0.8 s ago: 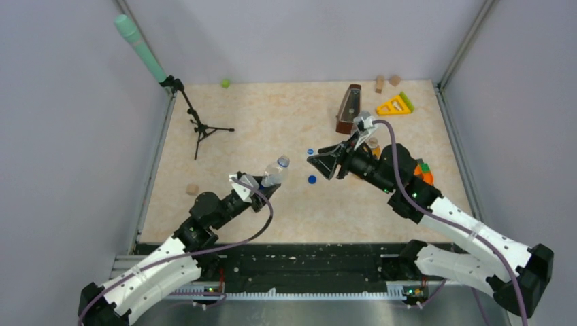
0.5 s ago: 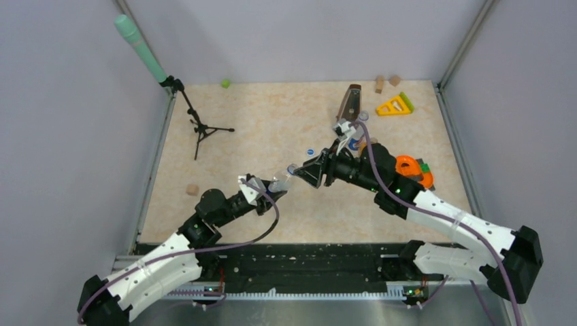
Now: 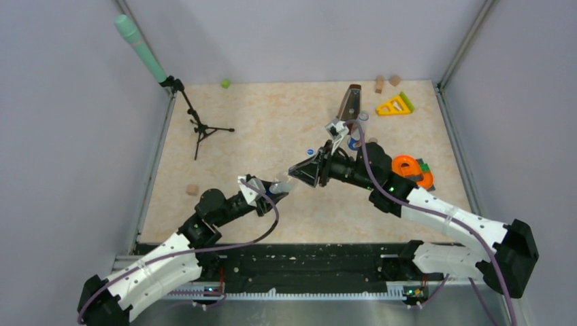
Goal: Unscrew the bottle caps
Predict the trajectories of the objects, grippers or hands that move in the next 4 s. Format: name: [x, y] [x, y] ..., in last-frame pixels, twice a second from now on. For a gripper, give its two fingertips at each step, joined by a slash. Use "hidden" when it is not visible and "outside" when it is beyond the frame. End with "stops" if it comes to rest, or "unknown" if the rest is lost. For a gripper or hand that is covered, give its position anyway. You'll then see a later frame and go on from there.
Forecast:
clear plastic bottle with blue and red label: [279, 187] [279, 190] [286, 183] [289, 174] stops
robot's left gripper: [283, 184]/[288, 192] [280, 176]/[293, 198] [262, 164]/[283, 181] [228, 162]/[255, 167] [218, 164]/[245, 166] [218, 165]/[245, 166] [217, 167]/[245, 166] [209, 164]/[237, 157] [206, 162]/[234, 154]
robot's right gripper: [290, 171]/[293, 167] [289, 170]/[291, 168] [285, 163]/[289, 160] [287, 156]/[291, 154] [284, 158]/[292, 153] [282, 163]/[292, 155] [289, 157]/[306, 146] [358, 125]/[382, 124] [388, 155]/[412, 161]

